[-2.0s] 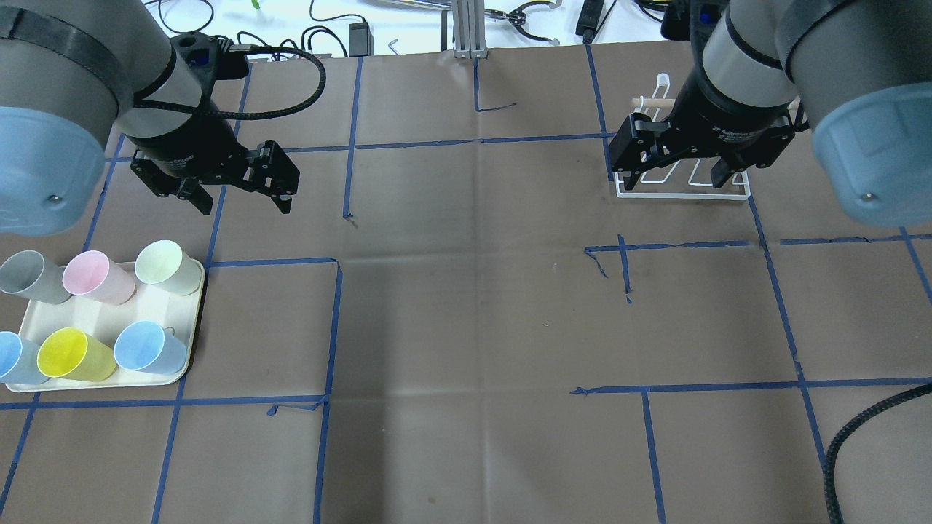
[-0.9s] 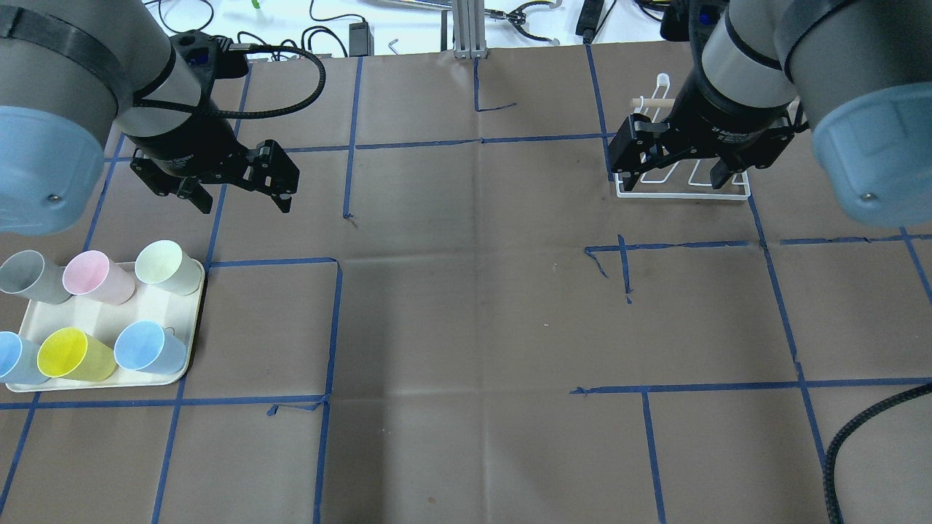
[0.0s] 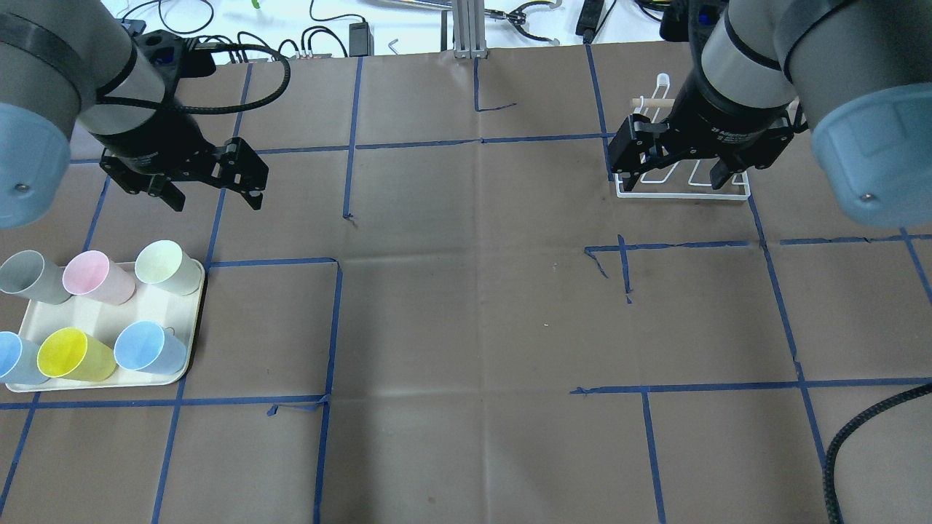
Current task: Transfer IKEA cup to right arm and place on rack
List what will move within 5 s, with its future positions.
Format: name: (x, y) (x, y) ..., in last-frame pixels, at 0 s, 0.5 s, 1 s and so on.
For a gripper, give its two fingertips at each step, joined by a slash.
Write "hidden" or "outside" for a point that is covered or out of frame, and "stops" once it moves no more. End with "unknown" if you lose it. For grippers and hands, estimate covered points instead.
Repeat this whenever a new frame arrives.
pale white cup: (169, 268) (169, 268) (169, 268) (169, 268) (169, 268) (169, 268) (167, 270) (156, 263) (137, 232) (139, 179) (212, 144)
robot's left gripper: (185, 205)/(256, 203) (70, 210)/(139, 209) (58, 221)/(122, 221) (102, 233)/(160, 232) (145, 262)/(197, 261) (155, 277)/(206, 276) (157, 273)/(195, 273) (171, 263)/(174, 263) (147, 225)/(148, 225) (143, 161)/(144, 161) (226, 129)/(227, 129)
robot's right gripper: (628, 185)/(708, 184) (629, 184)/(708, 183) (628, 183)/(707, 182) (627, 182)/(706, 181) (627, 182)/(705, 181) (626, 182)/(704, 181) (625, 181)/(703, 181) (625, 180)/(703, 180) (618, 149)/(695, 150) (579, 93)/(650, 106) (559, 54)/(614, 98)

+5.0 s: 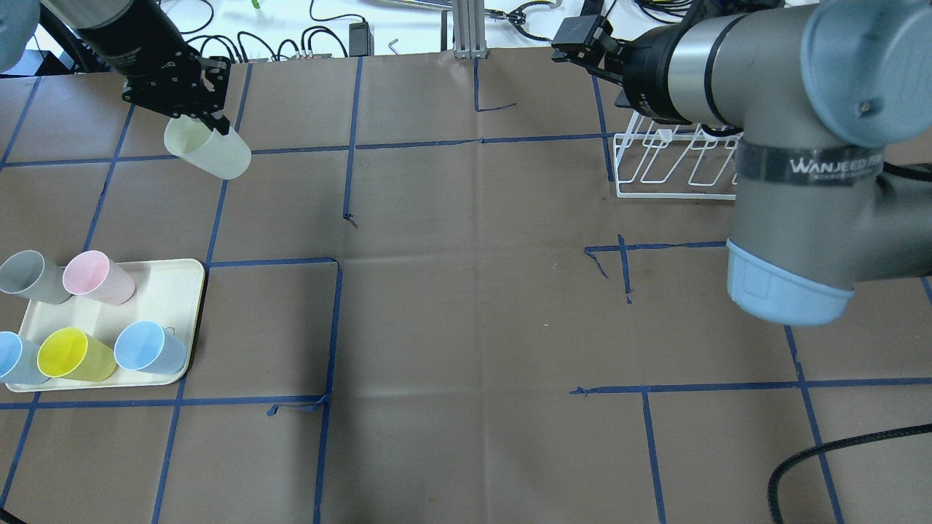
pale white cup: (208, 147) (293, 91) (359, 58) (402, 84) (449, 116) (464, 139) (462, 141) stops
robot's left gripper: (221, 130)/(223, 130) (302, 74)/(303, 74) (360, 52)/(361, 52) (397, 97)/(398, 97) (453, 136)/(454, 136) (464, 163)/(465, 163) (464, 164)/(465, 165) (463, 164)/(464, 164) (463, 163)/(464, 164) (463, 162)/(464, 163) (447, 148)/(470, 167)
robot's right gripper: (560, 55)/(616, 97) (561, 71)/(585, 134) (572, 101)/(573, 167) (559, 118)/(558, 184) (519, 128)/(519, 194) (502, 112)/(504, 178) (488, 99)/(492, 163) (466, 95)/(472, 159) (463, 98)/(470, 158) (460, 103)/(466, 148) (460, 103)/(465, 146)

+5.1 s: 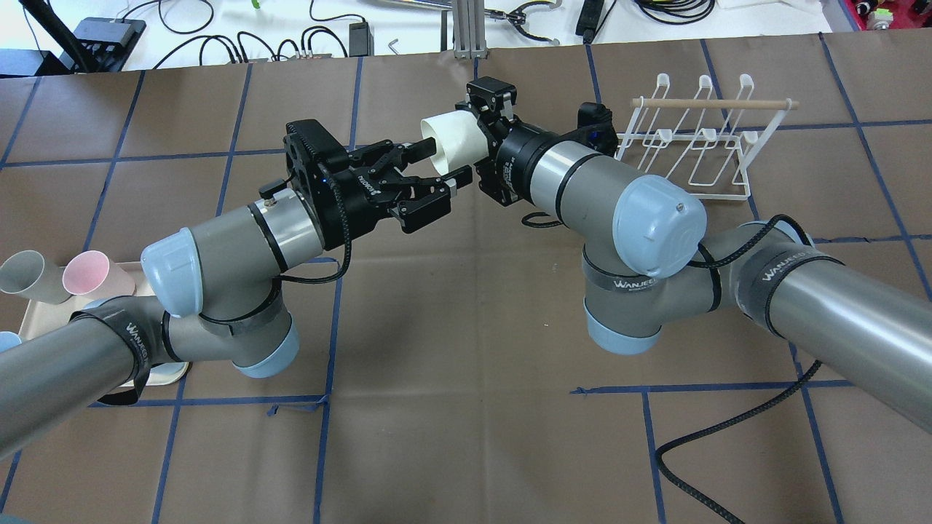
pale white cup: (456, 140) (461, 132) (521, 90) (592, 66) (664, 43) (673, 48) (675, 56) (674, 63) (668, 74) (660, 89) (653, 100)
robot's left gripper: (441, 146)/(470, 169) (400, 133)/(439, 161) (330, 113)/(370, 126) (260, 101)/(309, 90) (231, 140)/(294, 132) (203, 176)/(275, 171) (200, 197)/(273, 192) (187, 202)/(260, 199) (101, 226)/(172, 224) (45, 297)/(113, 297) (57, 324)/(121, 324)
robot's right gripper: (460, 103)/(465, 146) (462, 97)/(468, 139) (524, 48)/(533, 88) (616, 21)/(640, 48) outside/(697, 7) (663, 1)/(699, 9) (666, 17)/(701, 23) (665, 25)/(699, 31) (660, 36)/(694, 42) (657, 48)/(692, 53) (645, 48)/(697, 53)

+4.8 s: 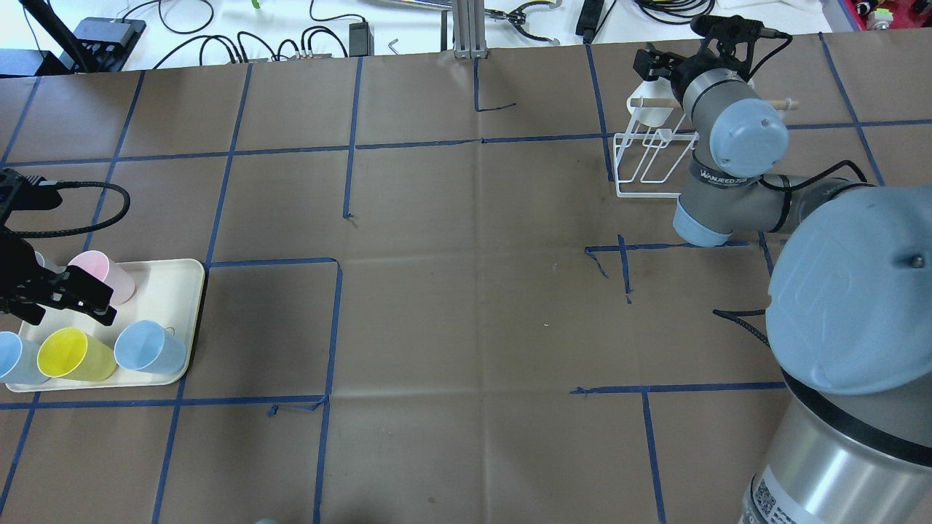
light blue cup: (150, 348) (150, 348) (150, 348) (150, 348) (150, 348) (149, 348) (135, 330) (148, 252) (162, 174) (244, 108) (327, 58)
robot's left gripper: (43, 318)/(110, 318) (99, 335)/(158, 334) (130, 349)/(185, 348) (135, 356)/(190, 356) (133, 352)/(187, 351) (140, 348)/(176, 348) (144, 333)/(145, 333) (115, 258)/(116, 258) (156, 164)/(157, 164) (255, 110)/(256, 110) (333, 44)/(334, 44)
robot's right gripper: (651, 49)/(701, 54) (635, 34)/(689, 39) outside outside outside/(546, 31) (476, 12)/(509, 71) (484, 35)/(506, 97) (490, 36)/(508, 99) (491, 37)/(509, 100) (491, 41)/(510, 103) (498, 76)/(518, 137)

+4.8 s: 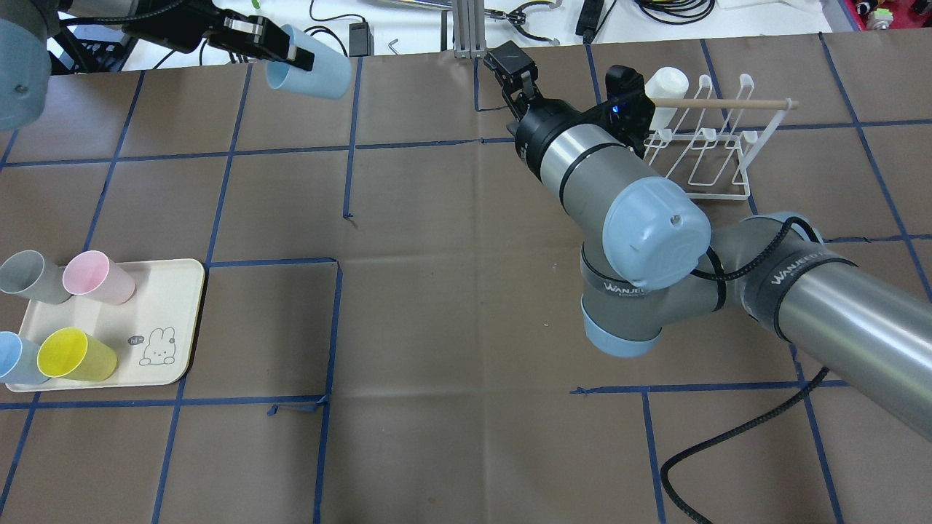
light blue cup: (309, 67) (361, 42) (392, 65) (406, 90) (418, 115) (431, 138) stops
robot's left gripper: (312, 62)/(313, 62) (360, 38)/(361, 38) (393, 76)/(394, 77) (429, 124)/(430, 125) (438, 154)/(439, 155) (439, 155)/(440, 156) (438, 154)/(439, 155) (438, 154)/(439, 155) (438, 154)/(439, 155) (438, 154)/(439, 155) (432, 145)/(439, 151)
robot's right gripper: (494, 61)/(513, 122) (504, 95)/(523, 155) (506, 102)/(518, 165) (493, 101)/(492, 169) (481, 110)/(480, 177) (453, 110)/(454, 177) (447, 104)/(450, 171) (443, 93)/(445, 161) (440, 90)/(442, 155) (439, 99)/(441, 147) (438, 100)/(441, 147)

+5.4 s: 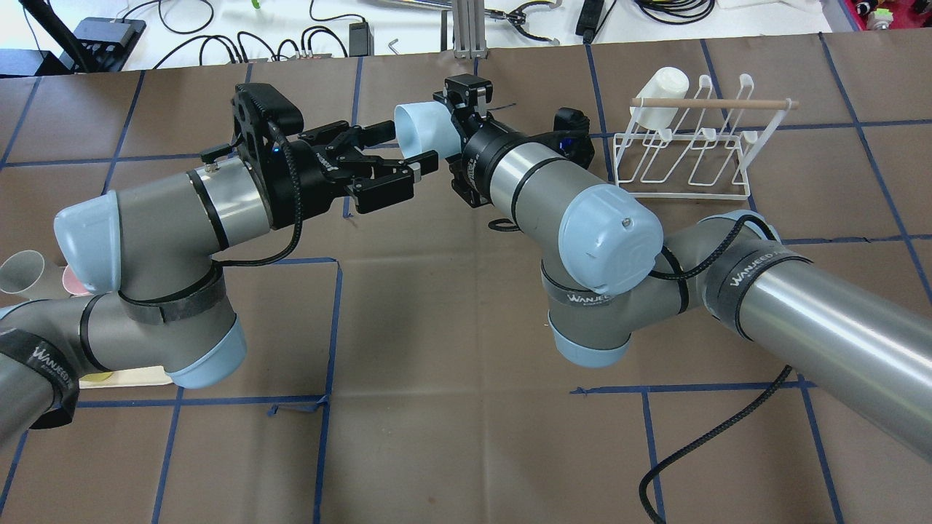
light blue cup: (431, 131) (485, 93) (560, 65) (632, 50) (700, 35) (754, 27) (766, 36) (764, 48) (752, 68) (735, 97) (730, 99)
robot's left gripper: (398, 129)/(435, 155) (306, 103)/(349, 120) (244, 122)/(295, 120) (221, 157)/(285, 150) (205, 188)/(277, 177) stops
robot's right gripper: (441, 95)/(444, 143) (492, 50)/(497, 98) (562, 22)/(581, 60) (636, 12)/(671, 33) outside outside (754, 14)/(796, 16) (747, 29)/(787, 31) (741, 43)/(781, 45) (734, 48)/(791, 51) (739, 32)/(798, 35)

